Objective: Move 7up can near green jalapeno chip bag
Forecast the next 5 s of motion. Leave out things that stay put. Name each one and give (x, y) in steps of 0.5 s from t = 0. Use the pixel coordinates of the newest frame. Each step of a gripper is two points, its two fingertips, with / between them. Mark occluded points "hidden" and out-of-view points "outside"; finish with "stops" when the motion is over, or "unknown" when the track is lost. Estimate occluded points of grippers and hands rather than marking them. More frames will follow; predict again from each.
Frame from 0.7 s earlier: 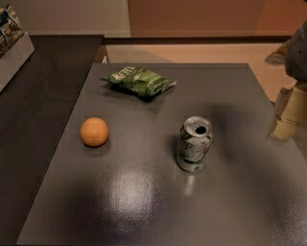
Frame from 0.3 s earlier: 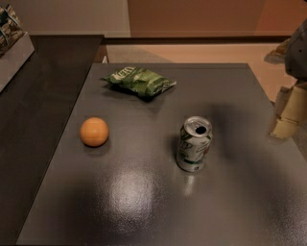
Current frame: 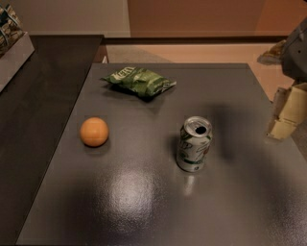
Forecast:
7up can: (194, 144) (194, 144) (194, 144) (194, 144) (194, 144) (194, 144) (195, 144) (195, 141) (190, 123) (183, 106) (179, 96)
robot gripper: (258, 60)/(270, 140) (238, 68)/(256, 148) (222, 77)/(242, 157) (206, 85)/(228, 165) (191, 94)/(214, 174) (188, 104)/(205, 166) (185, 114)/(196, 159) (183, 118)/(190, 151) (178, 101)/(183, 131) (172, 84)/(175, 110) (169, 76)/(170, 97)

